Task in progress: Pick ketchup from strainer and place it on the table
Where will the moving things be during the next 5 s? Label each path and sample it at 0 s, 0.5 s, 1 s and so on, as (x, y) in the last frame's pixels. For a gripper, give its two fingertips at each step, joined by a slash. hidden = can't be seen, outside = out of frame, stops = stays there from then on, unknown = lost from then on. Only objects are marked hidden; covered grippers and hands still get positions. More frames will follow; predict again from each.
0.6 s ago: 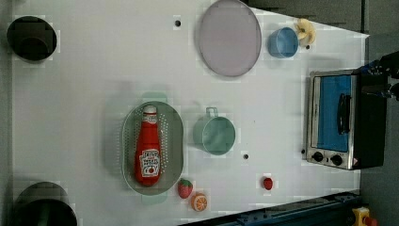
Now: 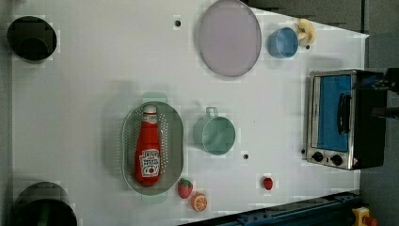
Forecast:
red ketchup bottle: (148, 149) (148, 149) (148, 149) (148, 149) (148, 149) (147, 148) (149, 148) (161, 144) (191, 119) (242, 82) (304, 70)
black robot gripper: (354, 87)/(372, 112) (257, 129)/(281, 140) (177, 164)/(204, 165) (153, 169)/(179, 169) (139, 167)/(164, 167) (132, 159)/(159, 160) (135, 158)/(160, 159) (147, 155)/(172, 157) (175, 131)/(200, 136) (227, 91)/(251, 99) (294, 73)/(315, 83)

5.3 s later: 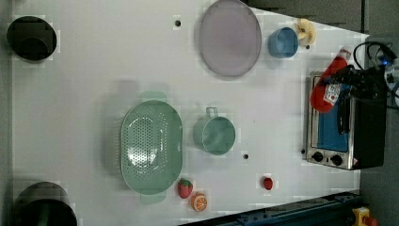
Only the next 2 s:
red ketchup bottle: (329, 82) (298, 111) (272, 105) (254, 106) (249, 103)
black robot gripper: (323, 81)/(342, 91) (288, 113)/(306, 120) (264, 106)/(283, 114) (279, 91)/(299, 103) (337, 54)/(357, 74)

